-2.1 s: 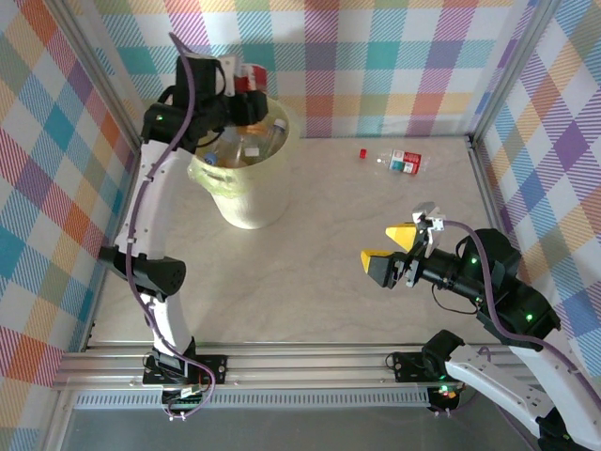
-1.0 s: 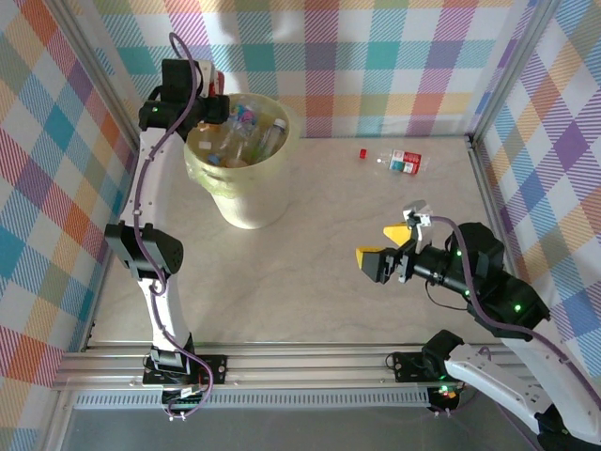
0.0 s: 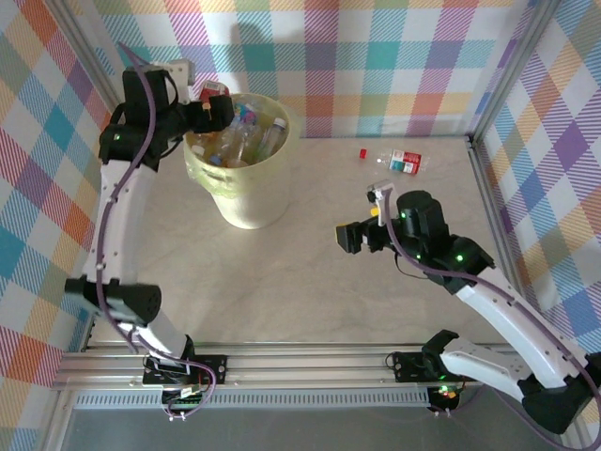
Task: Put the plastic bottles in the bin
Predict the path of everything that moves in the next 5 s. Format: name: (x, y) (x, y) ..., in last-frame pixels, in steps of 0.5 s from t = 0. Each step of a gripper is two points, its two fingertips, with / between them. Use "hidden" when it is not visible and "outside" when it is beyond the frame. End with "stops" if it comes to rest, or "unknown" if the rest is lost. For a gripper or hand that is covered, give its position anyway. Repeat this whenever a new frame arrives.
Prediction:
clear water bottle with red cap: (398, 161) (398, 161) (398, 161) (398, 161) (398, 161) (396, 169) (395, 176) (396, 172) (397, 168) (397, 174) (396, 187)
robot's left gripper: (191, 107)/(228, 105) (266, 188)/(294, 201) (304, 225)/(332, 243) (323, 231)/(351, 248) (327, 237)/(354, 253) (327, 243)/(355, 258) (330, 246)/(357, 262) (326, 247)/(354, 262) (323, 247)/(351, 263) stops
robot's right gripper: (340, 226)/(371, 212) (350, 187)/(383, 182) (371, 158)/(401, 161) (385, 136)/(413, 143) (387, 140)/(413, 148) (386, 155)/(412, 163) (378, 166)/(407, 171) (378, 157)/(406, 164) (384, 149)/(410, 157) (383, 151)/(409, 159) (375, 191)/(402, 198)

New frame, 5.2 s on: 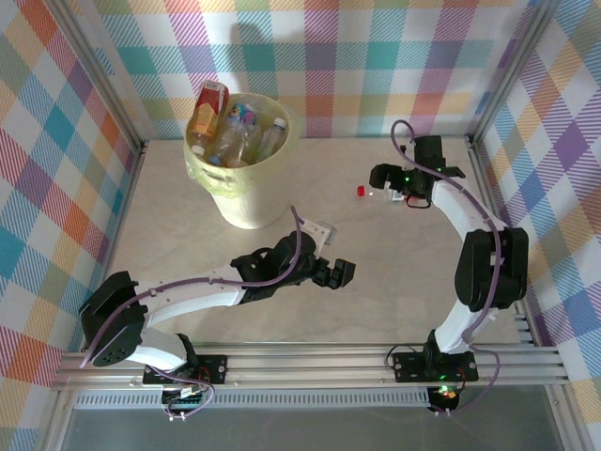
clear water bottle with red cap: (396, 193) (399, 203) (400, 213) (400, 220) (388, 229) (386, 229) (387, 225) (371, 215) (349, 213) (337, 226) (332, 229)
robot's left gripper: (323, 251)/(351, 265) (321, 252)/(349, 266) (321, 253)/(350, 267) (340, 276)/(367, 287) (335, 270)/(363, 281) (312, 257)/(340, 266) (313, 261)/(340, 269) (314, 253)/(338, 254) (320, 233)/(337, 231) (325, 229)/(340, 227) (312, 233)/(334, 231)
robot's right gripper: (375, 179)/(404, 186) (376, 173)/(404, 179) (387, 189)/(415, 196) (389, 204)/(416, 215) (374, 225)/(402, 234) (371, 238)/(397, 243) (379, 244)/(397, 247) (367, 231)/(383, 234) (343, 239)/(353, 237) (336, 255)/(344, 252) (337, 256)/(347, 253)

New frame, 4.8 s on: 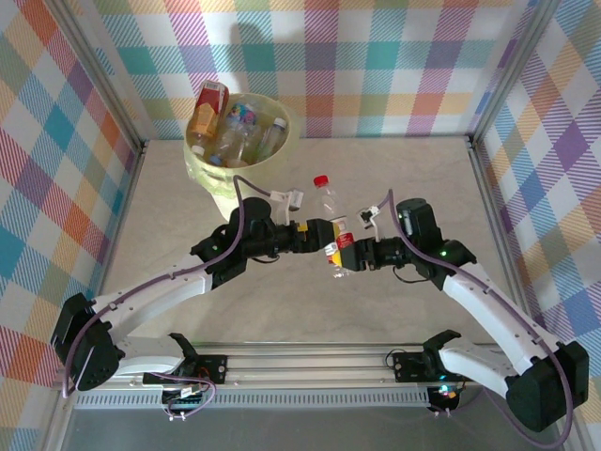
clear water bottle with red cap: (335, 230) (328, 226) (321, 223) (315, 219) (269, 153) (248, 136) (248, 128) (256, 131) (258, 139) (258, 145) (258, 145)
robot's left gripper: (318, 231)/(337, 230) (316, 231)/(336, 229) (320, 228)/(333, 225) (304, 212)/(317, 211) (255, 143)/(278, 148) (233, 114)/(258, 124) (238, 109)/(259, 124) (244, 119)/(269, 137) (237, 114)/(273, 132) (243, 119)/(271, 128) (243, 131)/(271, 139)
robot's right gripper: (335, 257)/(343, 254) (332, 262)/(339, 258) (328, 264)/(334, 259) (332, 267)/(344, 255) (353, 260)/(369, 238) (359, 260)/(377, 237) stops

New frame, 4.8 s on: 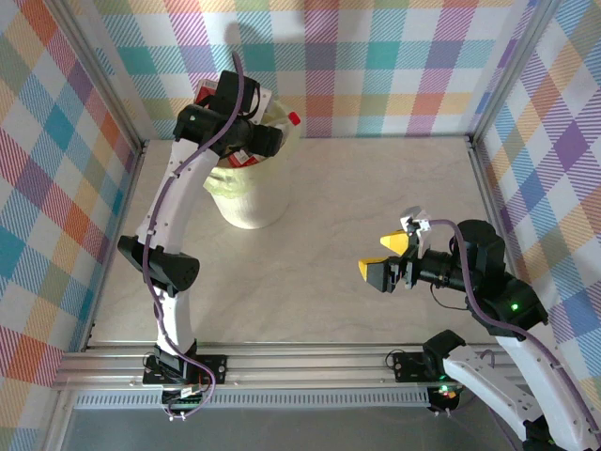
amber drink bottle with red label: (203, 114) (203, 114) (204, 114) (206, 114) (209, 114) (203, 109) (205, 120) (206, 126) (206, 130) stops
robot's left gripper: (245, 132)/(272, 140) (227, 115)/(261, 122) (173, 101)/(211, 100) (196, 113)/(221, 114) (199, 113)/(222, 112) (191, 111)/(213, 106) (195, 125)/(218, 119) (191, 129)/(224, 119) (188, 128)/(223, 117) (174, 148)/(210, 144) (180, 214)/(213, 207)
robot's right gripper: (359, 261)/(379, 240) (359, 261)/(379, 240) (357, 261)/(377, 241) (356, 259)/(375, 241) (355, 260)/(375, 242) (355, 261)/(374, 244) (356, 262)/(375, 244) (356, 262)/(375, 244) (356, 259)/(376, 242) (355, 232)/(380, 218) (376, 224)/(409, 213)

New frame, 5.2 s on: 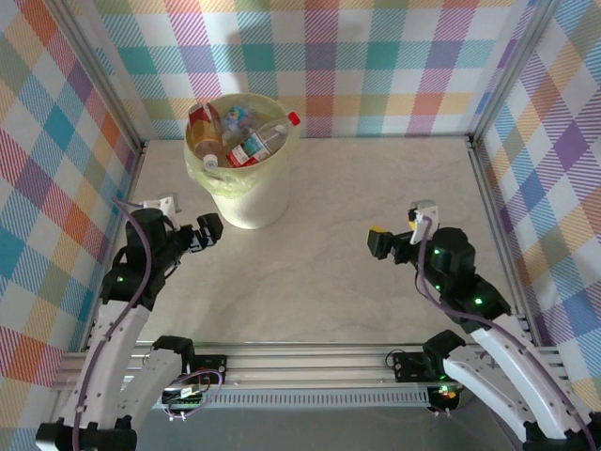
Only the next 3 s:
robot's left gripper: (181, 226)/(214, 218) (173, 234)/(208, 229) (177, 239)/(211, 235) (188, 238)/(221, 238) (196, 229)/(228, 230) (202, 225)/(232, 228) (200, 215)/(230, 217)
robot's right gripper: (372, 227)/(406, 218) (382, 227)/(419, 222) (407, 238)/(442, 241) (417, 223)/(451, 231) (406, 219)/(438, 223) (393, 220)/(423, 218) (401, 216)/(432, 217)

